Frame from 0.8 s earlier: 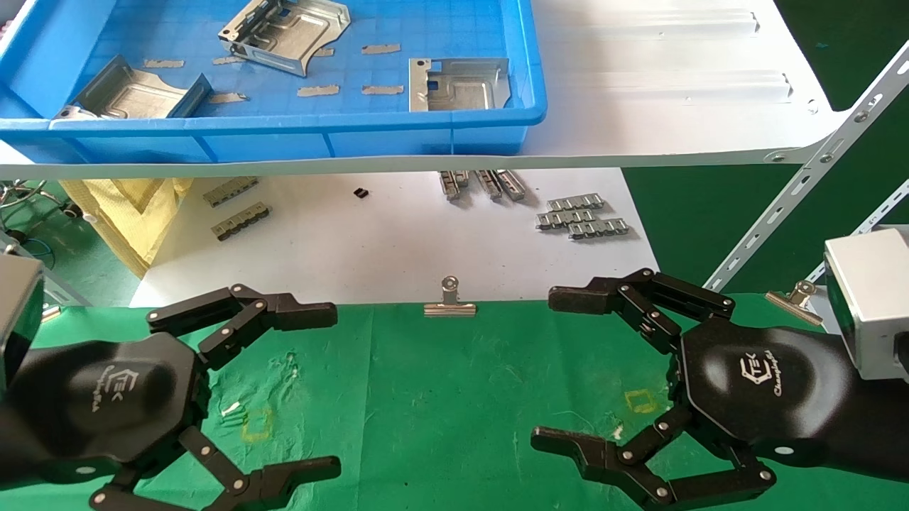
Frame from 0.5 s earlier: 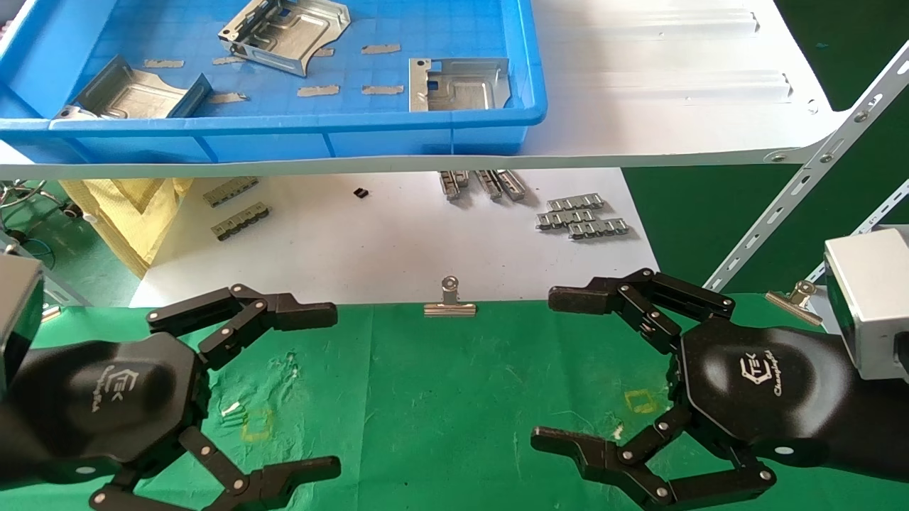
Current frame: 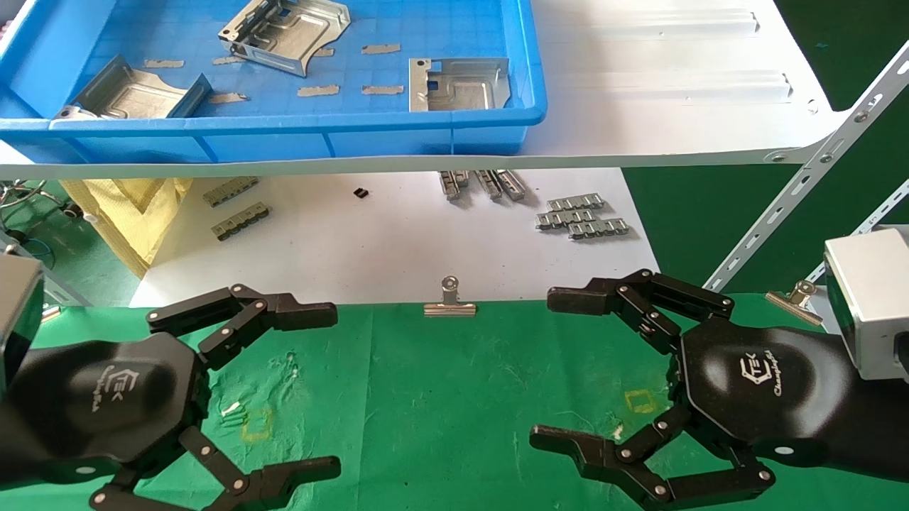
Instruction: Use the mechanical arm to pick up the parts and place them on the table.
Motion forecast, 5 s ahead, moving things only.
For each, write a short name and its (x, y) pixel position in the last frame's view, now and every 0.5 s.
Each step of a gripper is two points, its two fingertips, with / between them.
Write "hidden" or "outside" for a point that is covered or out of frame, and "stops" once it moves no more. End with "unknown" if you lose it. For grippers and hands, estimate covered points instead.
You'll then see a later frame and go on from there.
silver metal bracket: (286, 33) (286, 33) (286, 33) (286, 33) (286, 33) (286, 33) (286, 33) (286, 33) (290, 41) (315, 85) (315, 141)
robot's left gripper: (336, 448)/(332, 322) (336, 448)/(332, 322) (336, 448)/(332, 322) (335, 336)/(321, 227) (334, 42)/outside (300, 4)/outside (288, 21)/outside (274, 9)/outside outside outside (303, 109)/(299, 97)
robot's right gripper: (541, 437)/(547, 299) (531, 421)/(538, 309) (519, 388)/(524, 332) (517, 365)/(518, 352) (517, 362)/(518, 355) (517, 362)/(518, 355) (517, 362)/(518, 355) (517, 362)/(518, 355) (517, 362)/(518, 355) (517, 368)/(519, 349) (520, 392)/(525, 329)

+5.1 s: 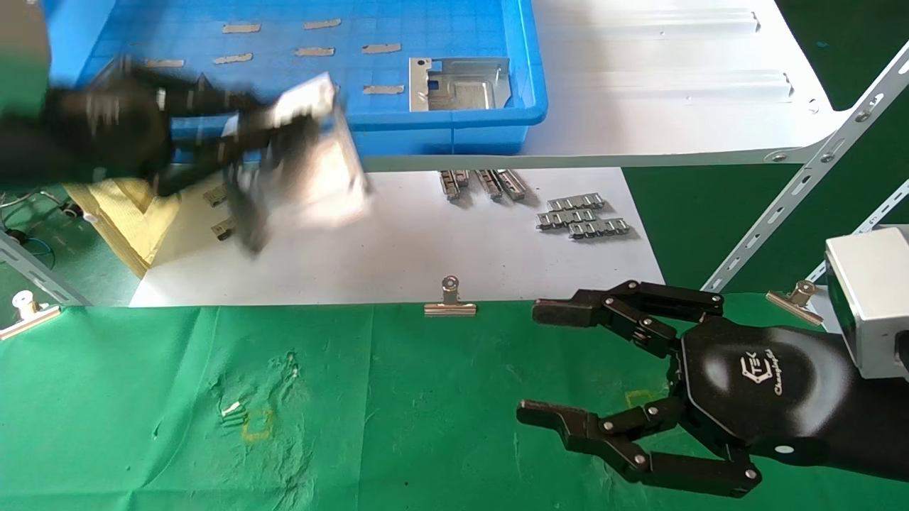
silver metal bracket: (294, 163) (267, 340) (260, 406) stops
robot's left gripper: (294, 152)/(290, 141) (273, 339)/(273, 328) (272, 363)/(272, 353) (276, 356)/(276, 337) (284, 317)/(272, 278) (285, 323)/(268, 266) (298, 318)/(278, 253) (311, 328)/(293, 253) (325, 373)/(312, 278) (336, 460)/(334, 329) unknown
robot's right gripper: (522, 399)/(528, 324) (536, 429)/(543, 304) (542, 439)/(548, 299) stops

